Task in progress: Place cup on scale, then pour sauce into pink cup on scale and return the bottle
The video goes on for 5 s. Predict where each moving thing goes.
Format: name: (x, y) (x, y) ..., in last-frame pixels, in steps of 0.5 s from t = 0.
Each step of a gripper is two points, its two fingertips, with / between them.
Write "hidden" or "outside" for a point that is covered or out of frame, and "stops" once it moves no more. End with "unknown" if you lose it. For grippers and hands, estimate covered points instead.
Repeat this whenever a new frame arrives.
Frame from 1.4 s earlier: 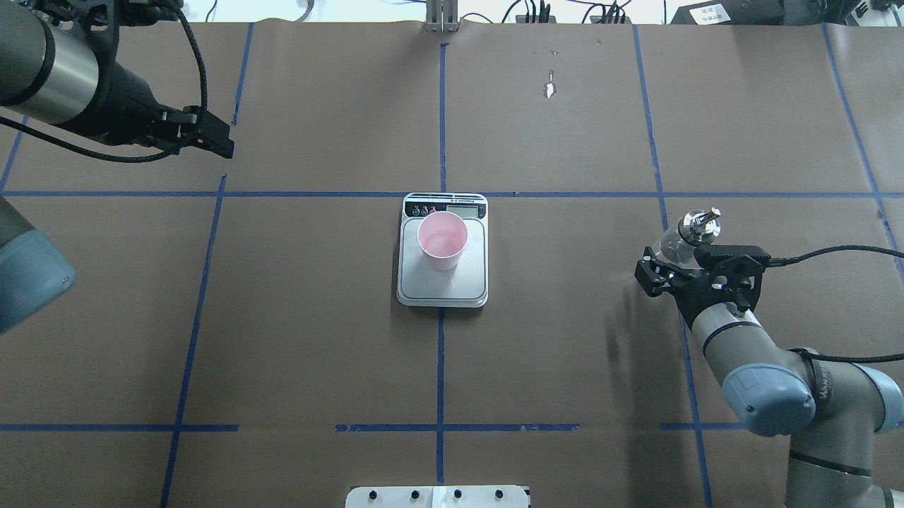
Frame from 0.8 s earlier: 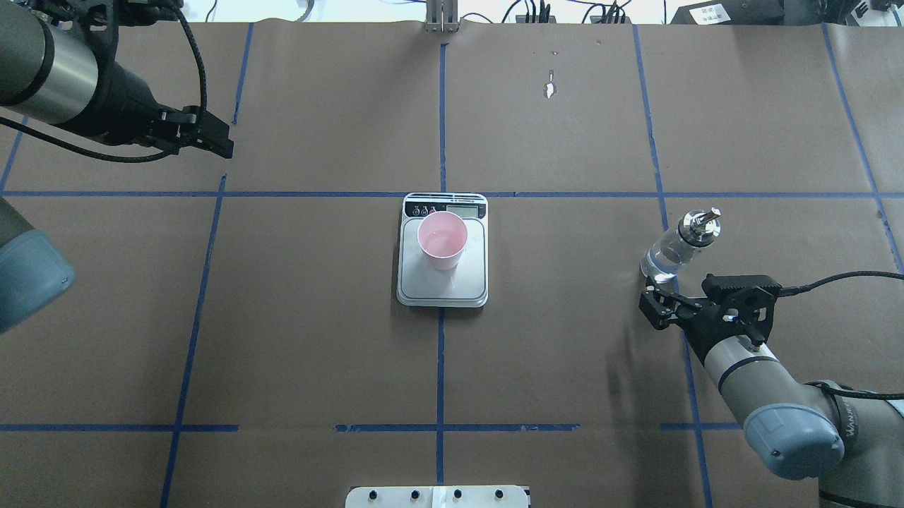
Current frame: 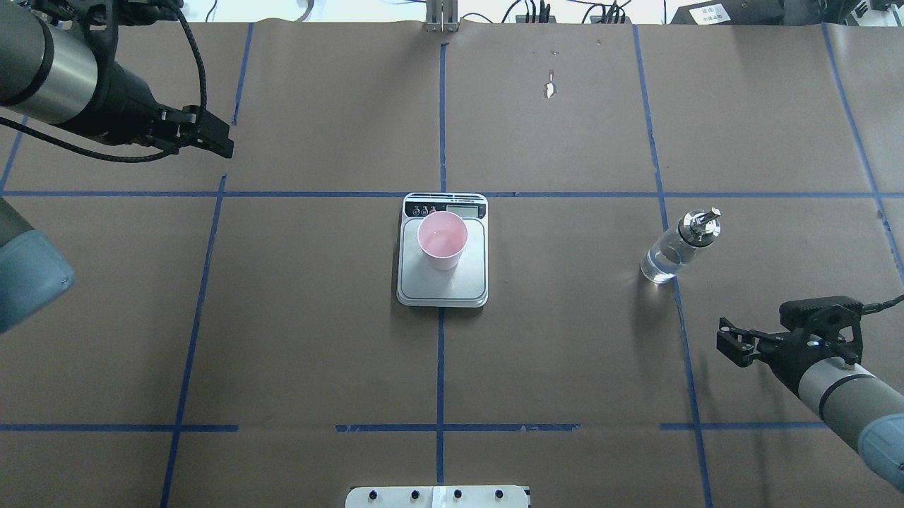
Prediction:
robot's left gripper: (179, 147)/(229, 151) (178, 146)/(226, 152) (125, 124)/(172, 138) outside/(47, 105) outside outside outside outside outside stops
robot's right gripper: (722, 321)/(778, 316) (772, 316)/(830, 308) (890, 276)/outside outside outside outside outside outside outside outside outside

